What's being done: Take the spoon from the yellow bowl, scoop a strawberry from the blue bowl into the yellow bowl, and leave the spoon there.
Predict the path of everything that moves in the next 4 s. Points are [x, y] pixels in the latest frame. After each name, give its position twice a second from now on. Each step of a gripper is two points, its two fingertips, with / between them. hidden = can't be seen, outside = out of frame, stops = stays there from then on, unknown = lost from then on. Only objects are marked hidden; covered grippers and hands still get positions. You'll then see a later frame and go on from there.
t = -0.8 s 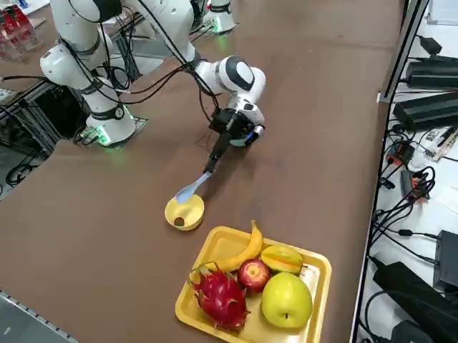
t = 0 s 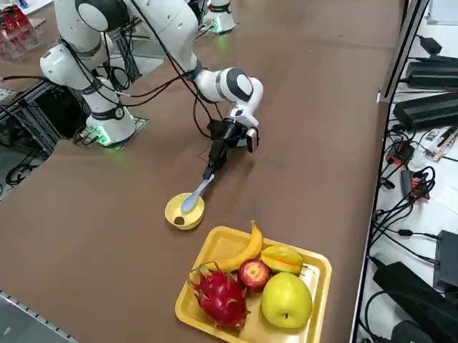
gripper: [206, 179]/[206, 180] [203, 177]/[207, 184] [211, 162]/[217, 171] [223, 130]/[230, 137] [231, 103]/[238, 106] [224, 85]/[234, 80] [224, 67]/[238, 56] [221, 54]/[238, 38] [210, 50]/[227, 34]

